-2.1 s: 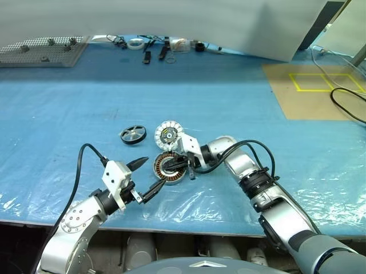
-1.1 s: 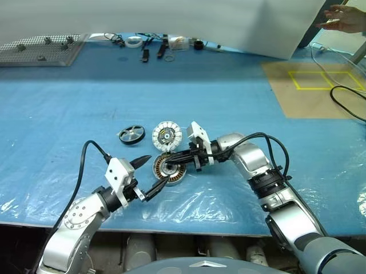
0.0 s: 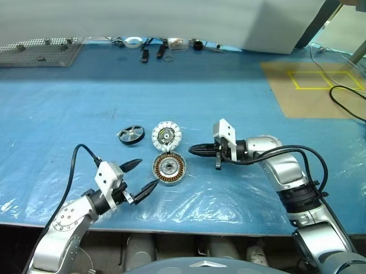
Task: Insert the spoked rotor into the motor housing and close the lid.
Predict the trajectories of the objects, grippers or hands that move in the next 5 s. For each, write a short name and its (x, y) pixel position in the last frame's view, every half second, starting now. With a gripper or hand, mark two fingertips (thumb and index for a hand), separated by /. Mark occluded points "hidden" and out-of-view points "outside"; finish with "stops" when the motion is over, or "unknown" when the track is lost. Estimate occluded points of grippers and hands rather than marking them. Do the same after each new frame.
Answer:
round silver motor lid: (166, 136) (168, 136) (167, 136) (167, 136) (168, 136) (169, 136) (169, 136) (170, 136) (170, 136) (172, 136) (174, 136)
left gripper: (142, 160)/(160, 179) (142, 167)/(159, 188) (143, 154)/(159, 173) (141, 147)/(157, 164) (132, 142)/(147, 155) (123, 143)/(137, 147) (131, 139)/(138, 138) (129, 138)/(135, 136) (128, 132)/(133, 133) (130, 118)/(138, 126) (133, 105)/(140, 121)
right gripper: (189, 150)/(189, 151) (197, 158)/(197, 160) (207, 154)/(205, 159) (208, 143)/(201, 158) (201, 134)/(194, 156) (194, 135)/(188, 159) (194, 133)/(187, 157) (194, 133)/(186, 156) (195, 133)/(187, 155) (196, 134)/(187, 156) (198, 135)/(187, 156)
human hand: (339, 1)/(341, 3) (331, 3)/(324, 14) (359, 39)/(355, 54) outside outside outside outside outside outside outside outside

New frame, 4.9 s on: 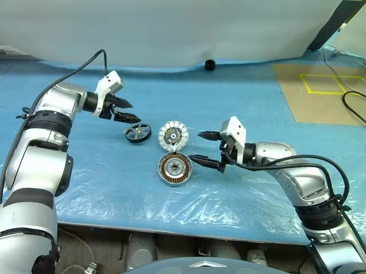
spoked rotor: (138, 133) (141, 132) (141, 132) (141, 132) (141, 132) (141, 132) (143, 131) stops
left gripper: (133, 106)/(141, 120) (135, 99)/(133, 123) (142, 110)/(135, 132) (140, 112)/(131, 134) (139, 116)/(130, 137) (140, 115)/(131, 137) (140, 117)/(133, 136) (142, 118)/(136, 135) (144, 119)/(140, 135) stops
right gripper: (197, 135)/(188, 156) (198, 136)/(187, 157) (200, 140)/(188, 160) (201, 143)/(190, 163) (203, 144)/(192, 165) (204, 145)/(193, 166) (205, 149)/(193, 169) (207, 151)/(194, 171) (209, 155)/(196, 174) (212, 158)/(198, 177) (213, 159)/(200, 178)

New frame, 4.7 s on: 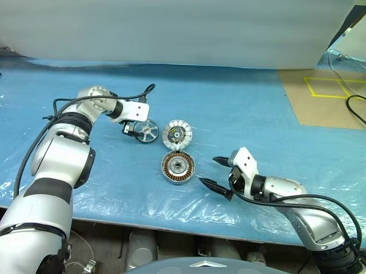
left gripper: (146, 121)/(144, 135) (144, 122)/(141, 137) (143, 123)/(139, 139) (143, 124)/(139, 141) (145, 125)/(141, 143) (144, 123)/(141, 140) (144, 121)/(141, 137) (145, 119)/(142, 133) (147, 118)/(144, 129) (147, 121)/(143, 132) (146, 124)/(143, 137)
right gripper: (213, 159)/(199, 178) (214, 159)/(200, 178) (214, 159)/(201, 178) (215, 159)/(202, 178) (215, 161)/(202, 180) (215, 163)/(202, 182) (215, 165)/(202, 185) (215, 167)/(203, 188) (216, 170)/(203, 190) (218, 172)/(205, 192) (218, 172)/(205, 193)

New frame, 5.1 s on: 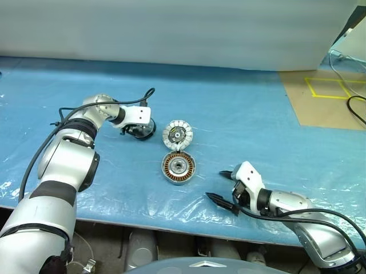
spoked rotor: (144, 128) (144, 129) (144, 130) (155, 138) (166, 146) (174, 150) (179, 152) (174, 156) (174, 156) (170, 159) (173, 160)
left gripper: (146, 124)/(141, 135) (146, 124)/(140, 135) (145, 123)/(139, 135) (156, 131)/(148, 145) (167, 139)/(158, 153) (174, 142)/(165, 157) (178, 144)/(171, 160) (173, 147)/(165, 163) (174, 147)/(166, 163) (171, 151)/(162, 166) (173, 152)/(164, 167)
right gripper: (219, 172)/(206, 193) (214, 162)/(202, 184) (210, 151)/(198, 175) (203, 148)/(194, 173) (192, 155)/(182, 180) (199, 164)/(190, 188) (221, 172)/(213, 196) (222, 161)/(212, 187) (222, 157)/(212, 184) (217, 159)/(206, 186) (213, 163)/(202, 190)

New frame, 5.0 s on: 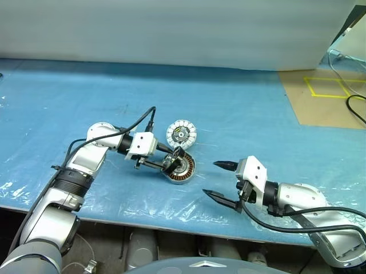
spoked rotor: (173, 160) (172, 160) (172, 160) (177, 163) (180, 166) (180, 166) (179, 166) (176, 165) stops
round silver motor lid: (181, 135) (180, 135) (180, 135) (178, 135) (178, 135) (178, 135) (177, 135) (174, 135) stops
left gripper: (173, 152)/(164, 167) (173, 152)/(164, 167) (173, 151)/(164, 167) (175, 147)/(167, 168) (176, 141)/(170, 164) (167, 142)/(167, 165) (156, 150)/(162, 171) (153, 152)/(161, 173) (152, 152)/(160, 172) (150, 149)/(159, 168) (144, 136)/(153, 149)
right gripper: (213, 163)/(202, 190) (216, 162)/(204, 187) (218, 160)/(206, 185) (217, 162)/(206, 187) (216, 160)/(205, 186) (209, 149)/(199, 176) (199, 150)/(195, 168) (188, 158)/(188, 164) (175, 159)/(174, 163) (167, 159)/(167, 161) (169, 157)/(169, 159)

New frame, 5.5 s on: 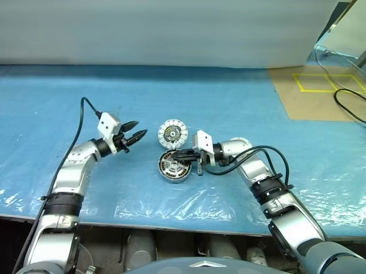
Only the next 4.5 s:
round silver motor lid: (173, 134) (174, 134) (176, 134) (179, 140) (182, 148) (185, 156) (185, 165) (184, 167) (183, 167) (181, 167)
left gripper: (139, 122)/(148, 130) (150, 118)/(152, 120) (163, 129)/(164, 131) (173, 135)/(174, 137) (182, 139)/(183, 141) (191, 143)/(192, 145) (190, 158)/(190, 160) (183, 161)/(183, 163) (173, 155)/(173, 157) (164, 154)/(165, 155)
right gripper: (171, 155)/(171, 158) (173, 156)/(173, 158) (177, 159)/(177, 161) (189, 163)/(189, 165) (204, 166)/(204, 169) (218, 170)/(218, 172) (223, 169)/(223, 171) (219, 164)/(219, 166) (211, 156)/(211, 158) (206, 151)/(206, 153)

